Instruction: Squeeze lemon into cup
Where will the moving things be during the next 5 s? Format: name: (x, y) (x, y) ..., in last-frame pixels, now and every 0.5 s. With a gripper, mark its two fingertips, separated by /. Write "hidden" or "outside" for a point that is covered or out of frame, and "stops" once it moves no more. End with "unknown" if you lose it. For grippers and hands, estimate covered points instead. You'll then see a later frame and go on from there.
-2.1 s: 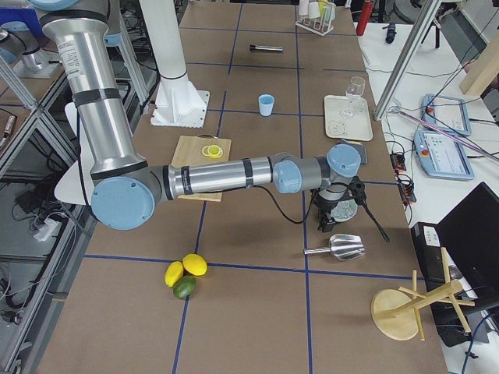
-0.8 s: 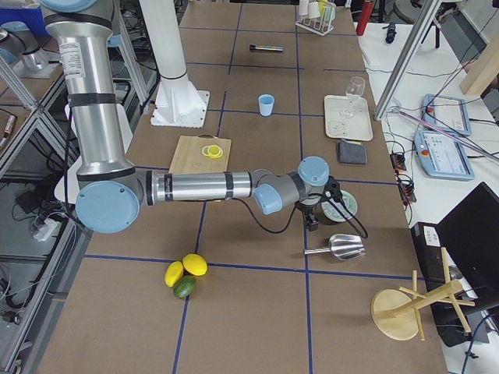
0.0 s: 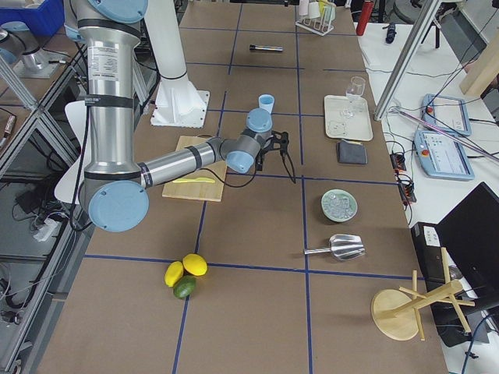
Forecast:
robot's right gripper: (262, 148)/(260, 167) (234, 131)/(228, 147) (215, 139)/(210, 155) (212, 144)/(207, 159) (212, 144)/(207, 159) (213, 144)/(208, 159) (216, 145)/(211, 160) (217, 145)/(213, 159) (218, 147)/(214, 158) (220, 148)/(217, 156) (222, 147)/(219, 153)

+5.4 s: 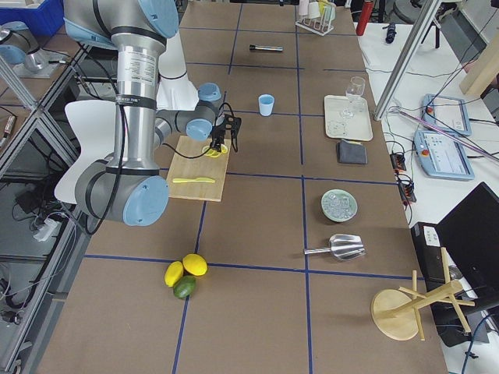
yellow lemon slice: (221, 149) (237, 134) (252, 119) (265, 106) (270, 98) (269, 98) (267, 100) (266, 100) hidden hidden hidden
robot's left gripper: (285, 1)/(280, 6) (283, 1)/(279, 5) (283, 1)/(278, 5) (282, 1)/(278, 5) (282, 1)/(277, 5) (282, 1)/(277, 5) (282, 1)/(277, 5) (282, 2)/(277, 7) (281, 19)/(277, 24) (281, 39)/(278, 46) (279, 44)/(277, 51)
robot's right gripper: (222, 145)/(219, 151) (228, 137)/(225, 144) (247, 119)/(244, 126) (267, 100)/(263, 107) (270, 93)/(267, 99) (266, 92)/(262, 98) (266, 93)/(262, 100) (268, 88)/(262, 100) (275, 95)/(268, 109) (276, 108)/(271, 124) (276, 109)/(270, 125)

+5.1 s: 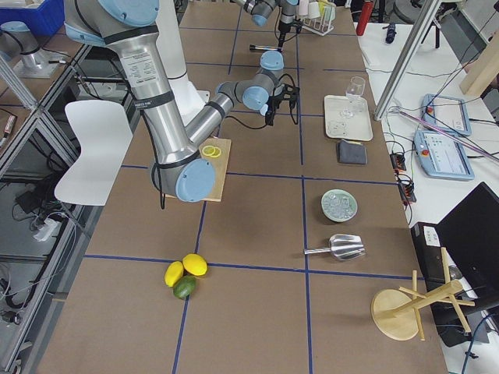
steel muddler with black tip: (266, 48) (266, 47) (266, 46) (269, 46) (272, 45) (276, 46) (280, 51) (281, 59) (282, 67) (278, 74) (273, 81)
robot's left gripper: (279, 44)/(277, 51) (277, 48)/(277, 50) (279, 46)/(278, 48) (284, 42)/(283, 44) (289, 42)/(286, 44) (293, 35)/(290, 36) (294, 40)/(291, 41) (290, 47)/(287, 48) (290, 51)/(288, 53) (283, 60)/(281, 62) (278, 68)/(276, 70)
robot's right gripper: (276, 109)/(270, 125) (276, 109)/(270, 125) (276, 107)/(270, 123) (278, 105)/(272, 121) (285, 108)/(279, 125) (292, 117)/(286, 135) (296, 126)/(291, 143) (297, 132)/(293, 150) stops

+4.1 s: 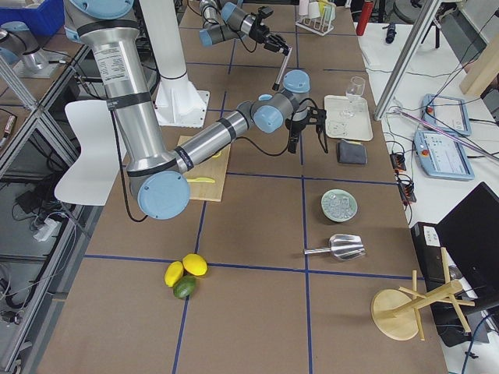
steel muddler with black tip: (282, 69) (277, 76) (272, 82) (271, 84) (270, 86) (277, 77) (286, 67) (295, 56) (287, 50) (276, 45) (269, 43)
robot's left gripper: (289, 52)/(287, 55) (281, 61)/(279, 64) (277, 70)/(275, 73) (275, 75)/(273, 78) (275, 72)/(273, 74) (283, 46)/(280, 47) (297, 40)/(295, 43) (309, 43)/(306, 45) (298, 35)/(298, 37) (283, 37)/(283, 40) (281, 42)/(281, 45)

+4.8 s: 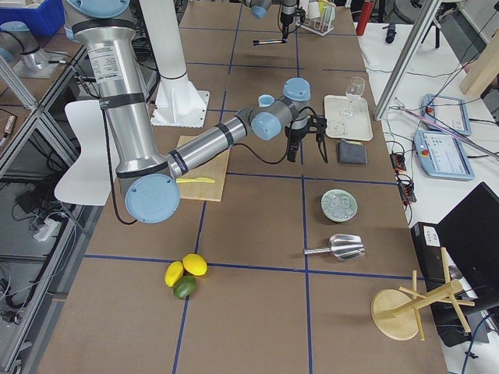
steel muddler with black tip: (270, 42) (268, 45) (267, 49) stops
robot's left gripper: (282, 40)/(282, 42) (280, 48)/(279, 51) (278, 51)/(277, 53) (277, 52)/(276, 55) (278, 47)/(277, 53) (291, 11)/(287, 19) outside outside stops
robot's right gripper: (297, 142)/(292, 161) (297, 142)/(292, 161) (297, 143)/(292, 161) (297, 142)/(292, 161) (297, 142)/(292, 161) (300, 162)/(296, 183) (300, 204)/(298, 229) (295, 225)/(295, 252) stops

